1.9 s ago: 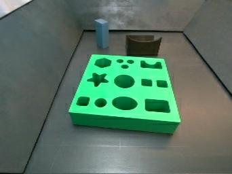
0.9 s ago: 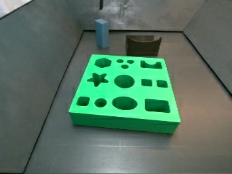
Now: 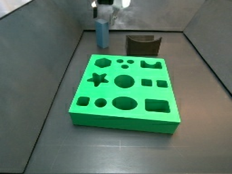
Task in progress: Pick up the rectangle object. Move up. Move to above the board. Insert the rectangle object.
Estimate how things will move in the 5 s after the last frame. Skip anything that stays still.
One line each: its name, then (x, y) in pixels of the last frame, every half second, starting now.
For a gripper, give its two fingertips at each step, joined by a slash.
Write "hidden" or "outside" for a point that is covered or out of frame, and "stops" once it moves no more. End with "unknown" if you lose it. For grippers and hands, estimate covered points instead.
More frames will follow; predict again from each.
blue rectangular block: (102, 33) (102, 33) (102, 32) (102, 31) (103, 27) (104, 19) (106, 7) (108, 1) hidden hidden hidden
gripper: (112, 25)/(97, 19) (108, 31)/(95, 24) (104, 34)/(99, 30) (106, 31)/(100, 28) (107, 30)/(101, 27) (107, 19)/(101, 17) (109, 5)/(103, 3) outside outside outside outside

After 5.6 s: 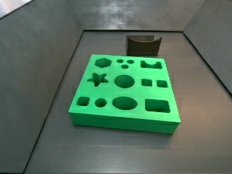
blue rectangular block: hidden hidden (116, 1) (124, 7) (139, 22) (156, 41) (160, 64) (164, 83) (162, 85) stops
gripper: outside outside outside outside (152, 20)/(130, 19) (170, 45)/(149, 44) (177, 69)/(156, 69) (173, 83)/(154, 82) (170, 86)/(150, 86) stops

